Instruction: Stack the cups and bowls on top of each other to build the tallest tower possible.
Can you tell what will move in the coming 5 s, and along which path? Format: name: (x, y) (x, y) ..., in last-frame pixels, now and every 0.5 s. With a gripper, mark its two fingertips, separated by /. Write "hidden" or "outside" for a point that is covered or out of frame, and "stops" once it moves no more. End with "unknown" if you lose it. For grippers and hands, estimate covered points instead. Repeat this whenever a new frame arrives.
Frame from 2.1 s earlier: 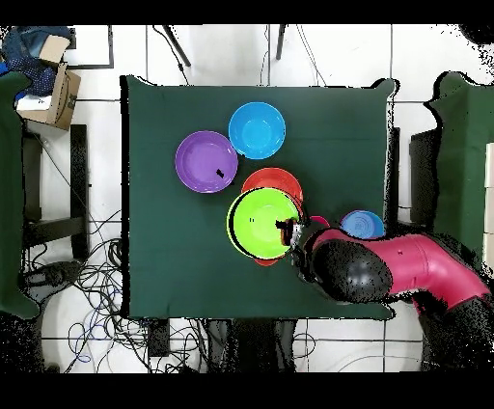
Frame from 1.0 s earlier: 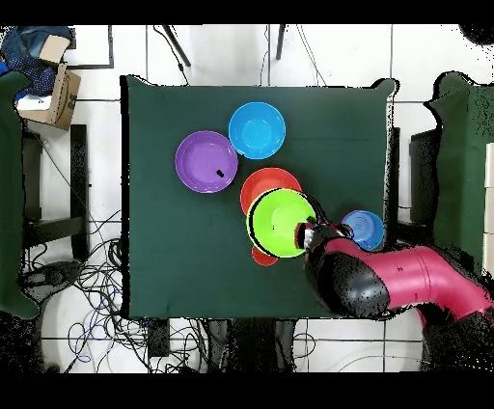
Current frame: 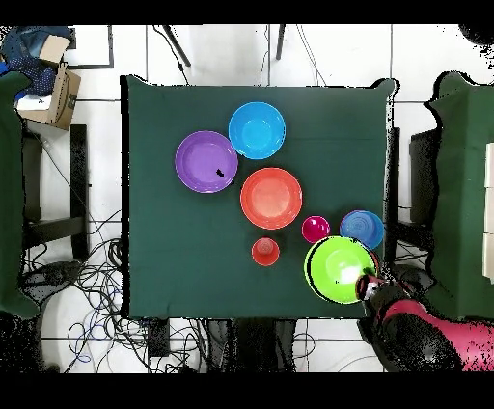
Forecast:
green bowl: (340, 269) (335, 276) (334, 279) (345, 287) (357, 287) (365, 277) (368, 271) (368, 270) (373, 262) (377, 248) (376, 240)
small red bowl: (359, 267) (359, 267) (360, 267) (365, 267) (369, 266) (378, 262) (383, 259) (384, 259) hidden hidden (383, 262)
gripper: (369, 268)/(369, 268) (362, 272)/(362, 272) (358, 273)/(358, 273) (371, 280)/(371, 280) (383, 282)/(383, 282) (391, 269)/(391, 269) (393, 265)/(393, 265) (394, 264)/(394, 264) (399, 256)/(399, 256) (404, 241)/(404, 241) (403, 234)/(403, 234)

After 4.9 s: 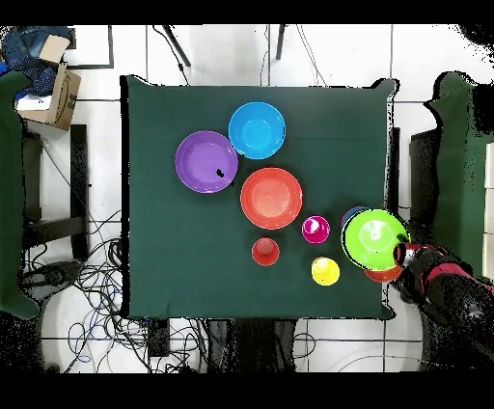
green bowl: (376, 240) (376, 238) (375, 242) (364, 239) (358, 238) (364, 238) stops
gripper: (403, 235)/(403, 235) (403, 233)/(403, 233) (402, 237)/(402, 237) (389, 236)/(389, 236) (381, 233)/(384, 233) (376, 234)/(391, 235) (376, 234)/(391, 235) (390, 240)/(405, 242) (395, 243)/(411, 246) (381, 232)/(397, 233) (347, 220)/(363, 220)

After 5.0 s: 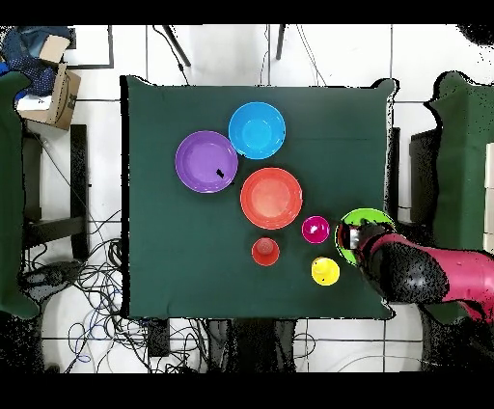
gripper: (341, 219)/(358, 218) (317, 214)/(333, 213) (303, 211)/(319, 212) (302, 208)/(317, 209) (306, 211)/(321, 213) (305, 214)/(320, 216) (303, 214)/(317, 215) (303, 214)/(316, 215) (318, 203)/(332, 206) (330, 194)/(344, 198) (326, 187)/(341, 191)

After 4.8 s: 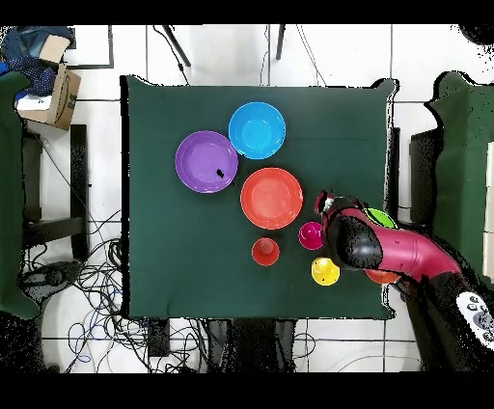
large red bowl: (271, 198) (271, 198) (271, 198) (271, 198) (271, 198) (275, 202) (280, 206) (284, 210) stops
gripper: (328, 190)/(342, 194) (319, 185)/(333, 188) (296, 180)/(311, 183) (286, 189)/(301, 191) (287, 204)/(301, 207) (291, 214)/(305, 216) (293, 215)/(307, 217) (297, 214)/(310, 216) (300, 209)/(314, 212) (309, 199)/(324, 202) (311, 187)/(326, 190)

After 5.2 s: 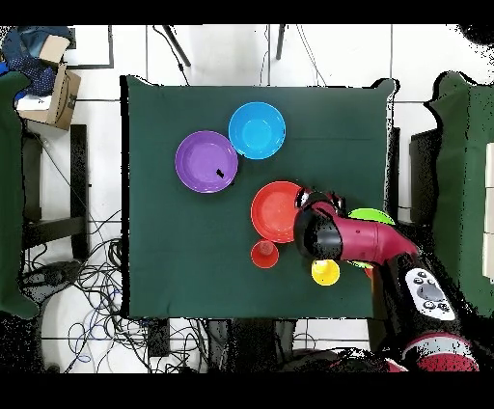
gripper: (311, 185)/(325, 189) (306, 184)/(321, 187) (300, 189)/(314, 192) (295, 191)/(309, 195) (290, 196)/(304, 200) (289, 198)/(302, 201) (293, 209)/(308, 213) (294, 212)/(309, 215) (287, 222)/(301, 225) (286, 234)/(300, 235) (291, 239)/(305, 241)

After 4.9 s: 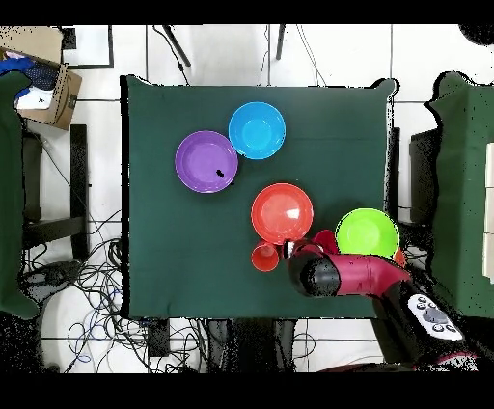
large red bowl: (283, 214) (283, 216) (283, 218) (289, 229) (287, 240) stops
red cup: (265, 256) (265, 258) (264, 260) (255, 278) (251, 279) (247, 276) stops
gripper: (291, 239)/(305, 241) (293, 240)/(307, 242) (293, 239)/(307, 241) (293, 239)/(307, 241) (304, 234)/(304, 234) (305, 233)/(305, 233) (304, 232)/(314, 233) (304, 232)/(317, 234) (303, 230)/(317, 232) (306, 223)/(320, 225) (309, 215)/(323, 217)

